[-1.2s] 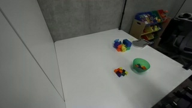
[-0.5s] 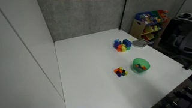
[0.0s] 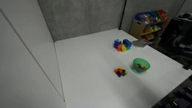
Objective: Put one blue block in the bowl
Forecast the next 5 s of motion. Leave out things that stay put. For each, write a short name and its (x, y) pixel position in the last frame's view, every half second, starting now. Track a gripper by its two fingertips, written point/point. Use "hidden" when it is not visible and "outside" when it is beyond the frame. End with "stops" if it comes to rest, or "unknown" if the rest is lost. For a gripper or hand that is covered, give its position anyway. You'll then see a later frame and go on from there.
gripper: (180, 46)/(177, 52) (161, 51)/(156, 56) (147, 57)/(142, 63) (144, 59)/(139, 66) (143, 67)/(137, 73) (136, 72)/(130, 77) (131, 77)/(125, 82) (128, 78)/(122, 83) (125, 78)/(119, 82) (124, 76)/(118, 80) (123, 76)/(118, 80)

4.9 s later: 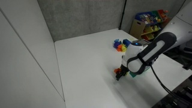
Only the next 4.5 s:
dark blue block: (119, 75) (119, 75) (119, 75) (119, 75) (119, 70) (129, 62) (138, 63) (141, 65) stops
gripper: (124, 76)/(118, 80) (123, 75)/(117, 80) (121, 74)/(116, 78) (120, 76)/(118, 77) (122, 70)/(120, 71) (130, 62)/(128, 64) (142, 60)/(140, 61) (148, 59)/(143, 62) (152, 55)/(145, 59) (161, 46)/(153, 50)

